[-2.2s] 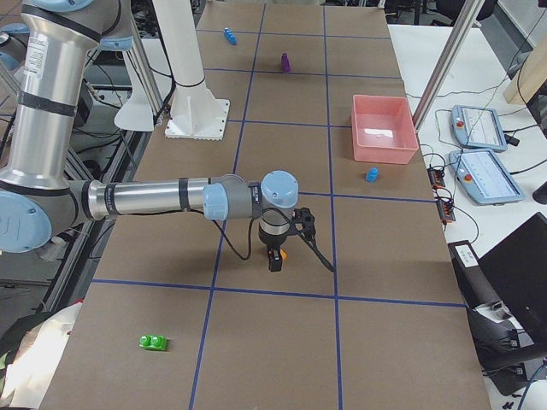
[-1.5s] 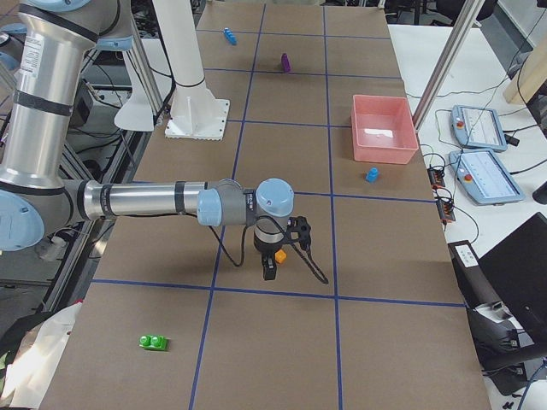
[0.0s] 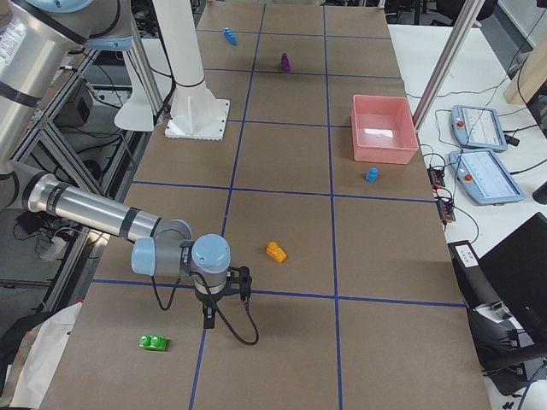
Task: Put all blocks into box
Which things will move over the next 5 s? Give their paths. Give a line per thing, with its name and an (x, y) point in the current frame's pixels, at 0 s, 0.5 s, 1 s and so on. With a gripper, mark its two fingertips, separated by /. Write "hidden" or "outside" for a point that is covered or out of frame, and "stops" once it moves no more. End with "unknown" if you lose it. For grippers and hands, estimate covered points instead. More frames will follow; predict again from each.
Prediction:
green block: (153, 343) (153, 343) (160, 339) (179, 330) (197, 321) (277, 268) (333, 201) (370, 147) (379, 131) (382, 125) (376, 140)
robot's left gripper: outside outside/(305, 0) outside/(304, 1) (308, 0)/(302, 5) (299, 5)/(293, 9) (289, 13)/(283, 17) (278, 26)/(268, 31) (261, 33)/(250, 37) (252, 33)/(240, 35) (245, 36)/(232, 38) (240, 37)/(228, 39)
robot's right gripper: (211, 291)/(211, 321) (178, 321)/(176, 352) (156, 328)/(151, 360) (149, 334)/(146, 353) (195, 312)/(193, 324) (281, 258)/(281, 268) (340, 191)/(341, 200) (370, 141)/(370, 149) (384, 118)/(383, 124) (379, 120)/(378, 126) (379, 114)/(377, 127)

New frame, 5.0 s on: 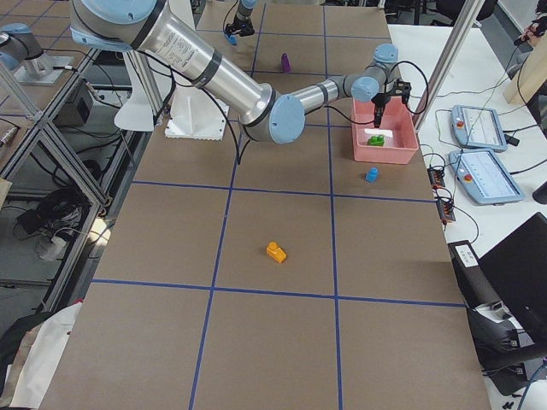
orange block: (276, 252) (276, 252) (276, 252) (276, 252) (276, 252) (276, 252) (276, 252) (279, 249) (283, 244) (288, 238) (310, 214)
long blue block: (230, 36) (231, 37) (232, 39) (244, 42) (286, 48) (325, 48) (365, 59) (382, 81) (376, 102) (369, 124) (366, 134)
robot's left gripper: (240, 37)/(227, 39) (235, 38)/(224, 40) (232, 40)/(226, 41) (244, 47)/(239, 48) (288, 50)/(284, 52) (336, 44)/(334, 47) (376, 57)/(375, 60) (391, 74)/(391, 77) (389, 87)/(390, 91) (381, 83)/(382, 91) (349, 59)/(343, 69)
robot's right gripper: (379, 114)/(377, 127) (383, 112)/(380, 129) (372, 151)/(369, 170) (354, 196)/(351, 216) (329, 224)/(325, 246) (298, 244)/(291, 267) (288, 244)/(278, 266) (285, 239)/(275, 260) (281, 238)/(270, 258) (279, 240)/(274, 249) (318, 194)/(314, 201)

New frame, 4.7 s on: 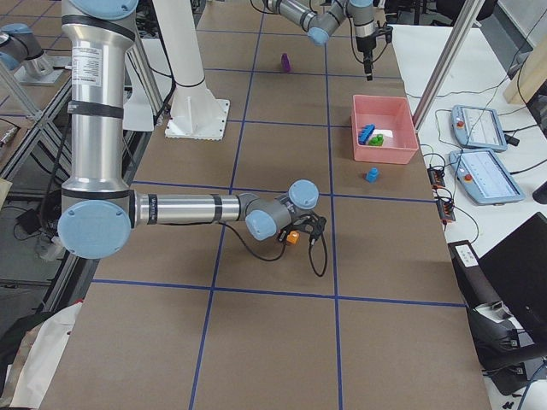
orange block: (291, 236) (328, 194) (365, 153) (392, 129) (395, 142) (395, 142) (395, 142) (395, 142) hidden hidden hidden
purple block: (285, 62) (285, 62) (285, 62) (285, 62) (285, 62) (286, 62) (286, 61) (290, 59) (303, 57) (321, 60) (341, 67)
robot's left gripper: (369, 71)/(368, 81) (334, 53)/(326, 63) (310, 45)/(298, 53) (293, 49)/(280, 55) (291, 58)/(277, 63) (296, 62)/(281, 66) (294, 62)/(282, 67) (291, 60)/(286, 63) (306, 58)/(302, 62) (313, 58)/(309, 62) (334, 58)/(331, 62)
robot's right gripper: (289, 227)/(285, 234) (344, 166)/(341, 172) (382, 132)/(378, 138) (388, 120)/(383, 127) (390, 114)/(381, 129) (390, 117)/(381, 131) (403, 123)/(393, 139) (399, 151)/(390, 167) (385, 167)/(377, 183) (380, 168)/(372, 183) (375, 170)/(368, 183)

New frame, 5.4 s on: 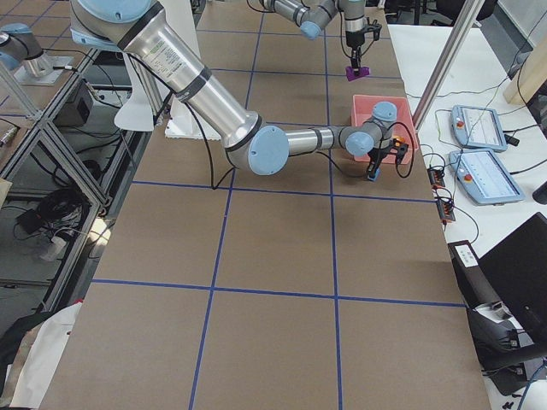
purple block: (357, 73) hidden hidden (377, 114) hidden hidden (378, 114) stops
small blue block: (373, 174) (392, 150) (392, 141) (385, 141) hidden hidden hidden hidden hidden hidden hidden
robot's left gripper: (363, 77)/(362, 80) (383, 88)/(383, 91) (384, 84)/(384, 92) (378, 59)/(378, 65) (361, 32)/(357, 38) (343, 19)/(338, 26) (335, 3)/(331, 9) outside/(323, 5) outside outside outside
robot's right gripper: (377, 171)/(374, 176) (398, 147)/(395, 153) (392, 126)/(388, 132) (385, 117)/(376, 131) (383, 128)/(372, 147) (364, 177)/(357, 201) (320, 238)/(319, 266) (304, 252)/(304, 281) (298, 251)/(298, 280) (295, 254)/(296, 282) (307, 247)/(311, 275)

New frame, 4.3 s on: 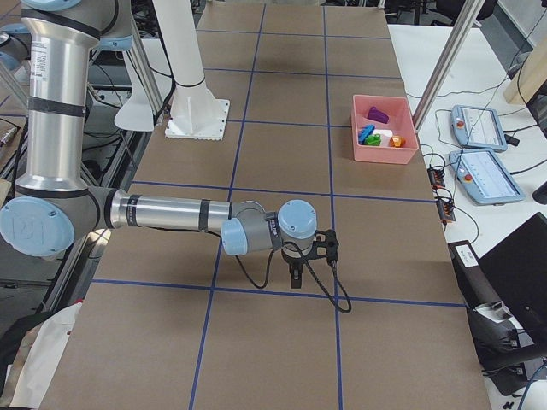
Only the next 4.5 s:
robot's right gripper: (296, 252)/(296, 281) (303, 251)/(306, 279) (302, 244)/(307, 273) (303, 240)/(308, 267) (303, 236)/(308, 264) stops

